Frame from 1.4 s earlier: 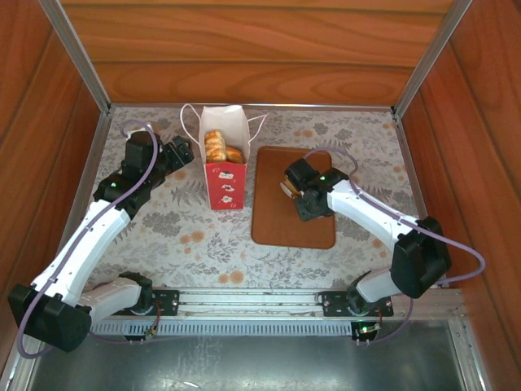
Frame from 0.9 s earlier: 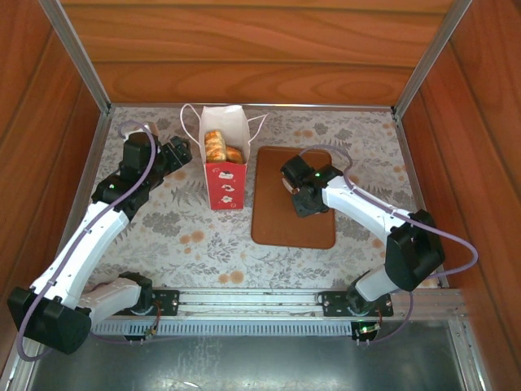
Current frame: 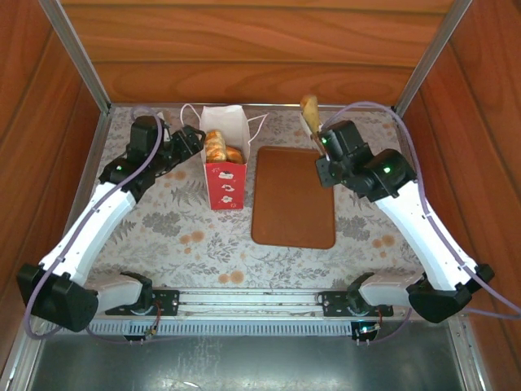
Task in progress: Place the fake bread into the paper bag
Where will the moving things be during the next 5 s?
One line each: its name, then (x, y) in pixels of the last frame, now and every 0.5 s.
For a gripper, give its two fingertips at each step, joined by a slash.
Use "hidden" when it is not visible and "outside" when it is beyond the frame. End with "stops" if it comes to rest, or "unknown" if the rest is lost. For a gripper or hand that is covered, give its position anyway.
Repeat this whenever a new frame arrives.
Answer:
triangular fake bread slice: (310, 114) (267, 88) (234, 106) (225, 127) (228, 138) (231, 143) (234, 148) stops
metal tongs with white tips: (317, 141) (279, 116) (248, 130) (238, 149) (237, 154) (247, 138) (259, 118) (293, 127) (318, 164) (309, 201) (304, 222)
robot's left gripper: (184, 146)/(204, 134) (196, 139)/(206, 132) (199, 135)/(202, 133) (200, 133)/(201, 133) (200, 133)/(201, 133) (200, 133)/(201, 132) (193, 127)/(202, 121) (160, 124)/(178, 113) (142, 175)/(161, 156) (134, 183)/(151, 161) (129, 185)/(147, 162)
robot's right gripper: (326, 164)/(336, 161) (296, 142)/(306, 137) (264, 151)/(273, 144) (254, 166)/(263, 159) (255, 169)/(268, 160) (256, 164)/(269, 155) (267, 144)/(280, 138) (312, 134)/(326, 131) (318, 194)/(330, 191) (308, 217)/(320, 216) (301, 244)/(318, 243)

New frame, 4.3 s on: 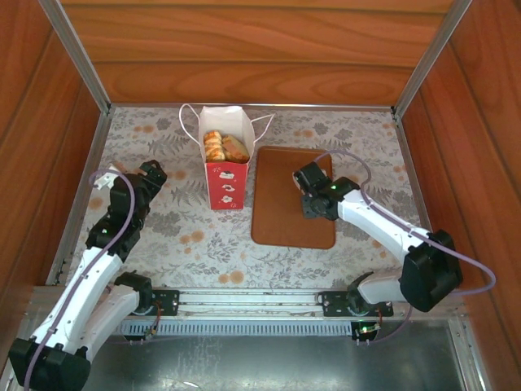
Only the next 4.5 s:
metal tongs with white tips: (312, 191) (305, 217) (304, 224) stops
robot's left gripper: (138, 183)/(155, 162) (129, 184)/(147, 162) (120, 181)/(141, 159) (99, 180)/(128, 160) (101, 190)/(133, 177) (109, 202)/(138, 189) (121, 188)/(150, 180) (126, 178)/(155, 172) (129, 174)/(158, 170) (129, 174)/(157, 170)
robot's right gripper: (311, 207)/(323, 205) (304, 238)/(317, 237) (299, 245)/(321, 244) (303, 210)/(332, 210) (344, 179)/(375, 186) (343, 188)/(371, 193) (331, 175)/(358, 177) stops

